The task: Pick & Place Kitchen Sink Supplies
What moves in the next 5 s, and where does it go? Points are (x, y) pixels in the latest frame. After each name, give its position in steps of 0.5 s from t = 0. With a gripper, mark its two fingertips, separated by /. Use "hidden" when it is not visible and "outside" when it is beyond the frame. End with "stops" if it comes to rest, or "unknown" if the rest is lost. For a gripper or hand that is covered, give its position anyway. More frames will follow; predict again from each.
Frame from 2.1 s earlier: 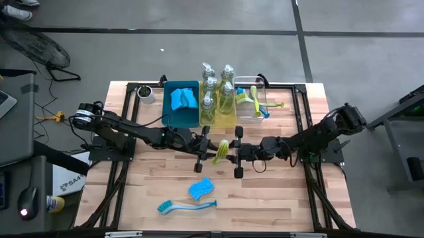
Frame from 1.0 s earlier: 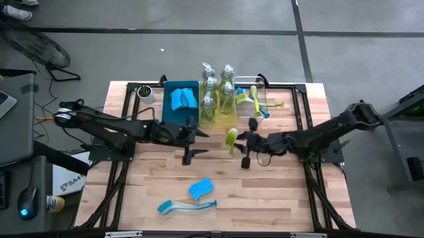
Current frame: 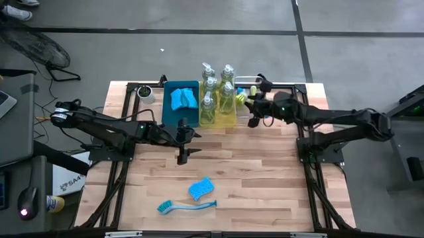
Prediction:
robot's left gripper: (201, 137)/(201, 149) (201, 137)/(201, 149) (201, 137)/(201, 150) (201, 137)/(201, 150) (201, 137)/(201, 150) (196, 134)/(197, 147) (187, 150)/(187, 162) (186, 164)/(188, 175) (189, 172)/(193, 181) (189, 181)/(194, 188) (191, 185)/(196, 192)
robot's right gripper: (240, 100)/(241, 97) (240, 101)/(240, 99) (239, 101)/(239, 99) (243, 103)/(243, 99) (247, 104)/(246, 95) (254, 106)/(256, 96) (254, 128)/(255, 118) (249, 147)/(248, 137) (247, 157)/(246, 146) stops

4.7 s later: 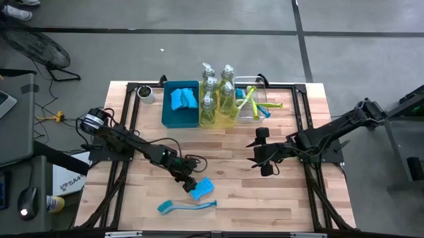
blue sponge: (201, 188) (200, 189) (200, 189) (200, 185) (197, 165) (188, 136) (184, 120) (181, 106) (179, 102) stops
robot's left gripper: (189, 182)/(194, 189) (191, 185)/(195, 191) (191, 187)/(192, 188) (192, 185)/(192, 185) (187, 166)/(187, 166) (175, 134)/(175, 134) (171, 108)/(171, 108) (167, 101)/(167, 101) (170, 97)/(170, 97) (174, 101)/(174, 101) (173, 102)/(176, 103)

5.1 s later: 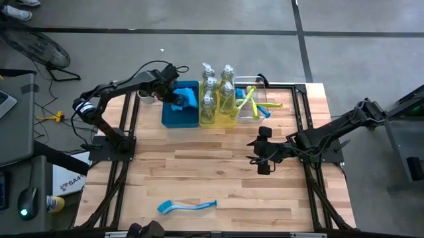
blue dish brush: (185, 207) (185, 207) (185, 207) (185, 207) (185, 207) (185, 207) (185, 207) (185, 207) (185, 206) (186, 203) (197, 194)
robot's left gripper: (171, 101)/(176, 103) (164, 105)/(170, 108) (174, 126)/(178, 133) (171, 161)/(171, 170) (173, 189)/(172, 199) (174, 201)/(174, 211) (177, 204)/(176, 214) (178, 201)/(179, 210) (178, 201)/(179, 210) (179, 204)/(179, 206) (191, 198)/(192, 201)
robot's right gripper: (246, 156)/(247, 146) (247, 158)/(247, 147) (247, 158)/(247, 147) (247, 158)/(247, 148) (247, 158)/(247, 148) (247, 158)/(247, 148) (247, 158)/(247, 147) (247, 158)/(247, 148) (248, 159)/(246, 148) (249, 161)/(247, 150) (251, 164)/(250, 154)

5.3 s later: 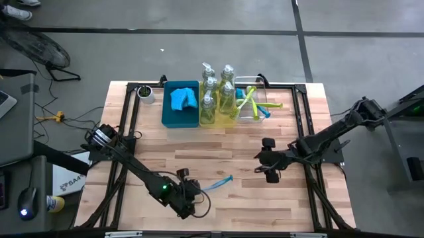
blue dish brush: (205, 188) (227, 170) (242, 159) (246, 157) (246, 158) (246, 159) (246, 158) (245, 155) (248, 145) (255, 129) (259, 111)
robot's left gripper: (197, 188)/(198, 191) (216, 169)/(217, 171) (234, 158)/(234, 161) (237, 156)/(237, 159) (237, 156)/(237, 159) (237, 156)/(237, 159) (236, 152)/(237, 161) (235, 152)/(236, 163) (215, 145)/(219, 158) (201, 145)/(207, 158) (196, 143)/(203, 154)
robot's right gripper: (255, 168)/(254, 158) (252, 175)/(250, 164) (250, 170)/(249, 159) (251, 166)/(250, 154) (255, 166)/(253, 155) (255, 162)/(254, 159) (253, 160)/(253, 157) (253, 161)/(252, 157) (251, 153)/(251, 150) (258, 138)/(259, 134) (254, 116)/(256, 113)

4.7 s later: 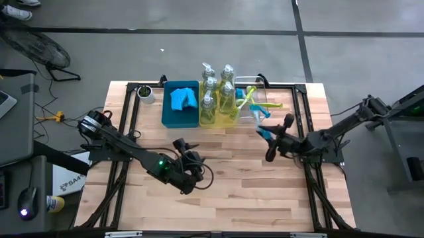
blue dish brush: (260, 122) (258, 104) (257, 95) (255, 93) (254, 94) (252, 97) (253, 97) (254, 97) stops
robot's left gripper: (199, 145)/(205, 156) (197, 144)/(204, 155) (200, 138)/(205, 149) (184, 132)/(187, 143) (179, 130)/(182, 141) (176, 125)/(181, 136) (178, 122)/(182, 134) (178, 115)/(180, 125) (173, 107)/(176, 118) (168, 107)/(168, 118) (162, 104)/(164, 115)
robot's right gripper: (257, 131)/(258, 128) (250, 110)/(252, 107) (250, 98)/(251, 95) (246, 95)/(247, 93) (245, 97)/(246, 94) (244, 102)/(246, 94) (247, 98)/(252, 88) (248, 100)/(253, 90) (256, 96)/(261, 86) (270, 110)/(273, 100) (265, 117)/(267, 108)

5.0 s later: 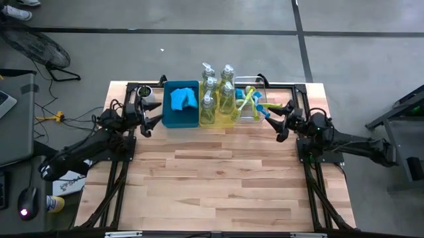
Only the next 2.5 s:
robot's left gripper: (162, 104)/(164, 115) (163, 110)/(166, 121) (162, 109)/(165, 120) (163, 110)/(167, 121) (164, 111)/(167, 122) (165, 114)/(168, 124)
robot's right gripper: (265, 117)/(267, 108) (263, 121)/(266, 112) (261, 123)/(264, 114) stops

